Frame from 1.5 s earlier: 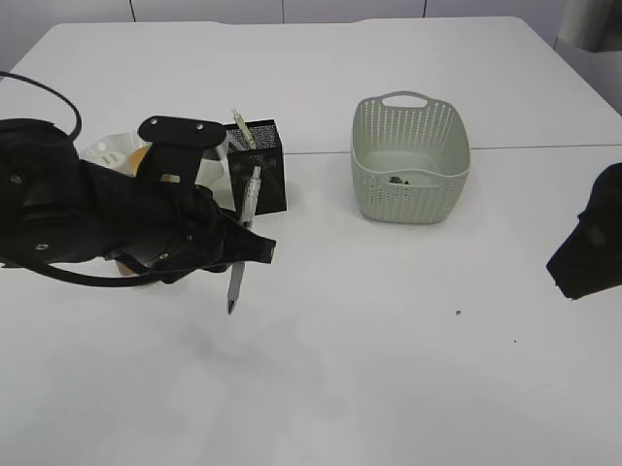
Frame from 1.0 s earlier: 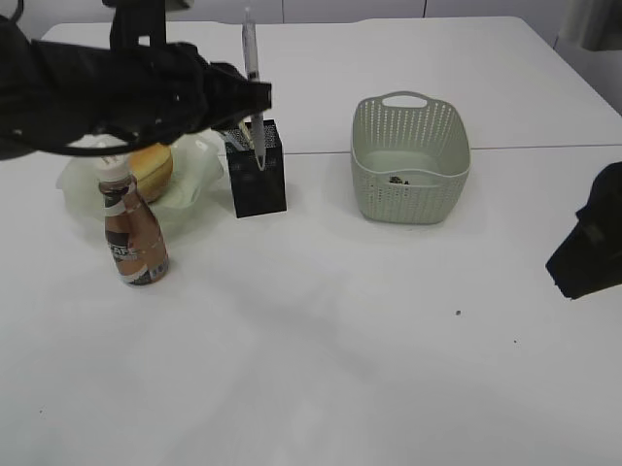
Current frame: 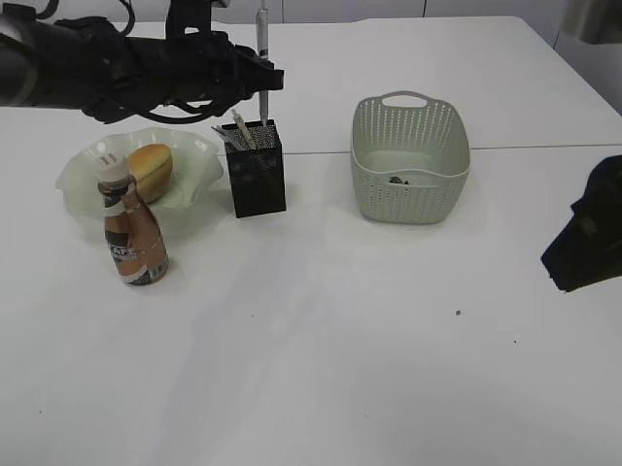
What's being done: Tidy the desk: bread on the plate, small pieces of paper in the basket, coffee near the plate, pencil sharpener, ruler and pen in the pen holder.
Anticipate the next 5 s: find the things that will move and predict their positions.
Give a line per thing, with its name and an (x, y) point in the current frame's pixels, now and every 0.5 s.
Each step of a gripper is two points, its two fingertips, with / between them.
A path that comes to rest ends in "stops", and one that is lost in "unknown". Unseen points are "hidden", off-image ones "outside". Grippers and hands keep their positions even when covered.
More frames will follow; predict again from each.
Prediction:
white and grey pen: (263, 64) (255, 84) (255, 84) (264, 137) (264, 144) stops
robot's left gripper: (267, 70)/(272, 71) (258, 88)/(263, 89) (257, 89)/(264, 89) (254, 87)/(266, 88) (245, 75)/(263, 77) outside (186, 41)/(204, 48) (203, 138)/(221, 144) (146, 89)/(168, 95) outside outside
robot's right gripper: (560, 278)/(591, 265) (550, 266)/(581, 254) (543, 268)/(574, 256) (543, 268)/(573, 257) (543, 268)/(573, 257) (539, 262)/(569, 251) (539, 262)/(569, 251) (538, 262)/(569, 251) (558, 279)/(606, 272) (539, 283)/(606, 278) outside

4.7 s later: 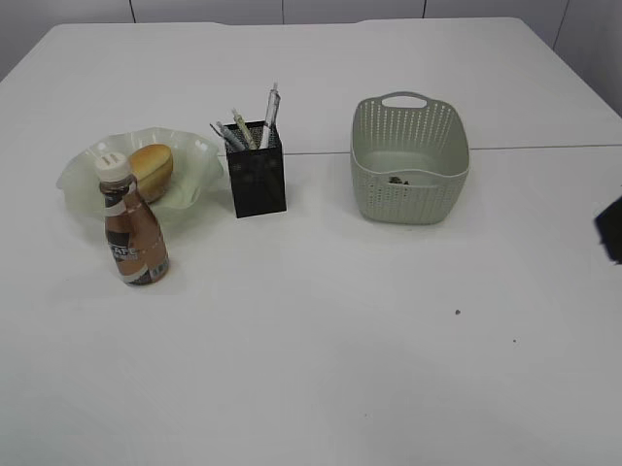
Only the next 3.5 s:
robot's right gripper: (610, 249)/outside outside stops

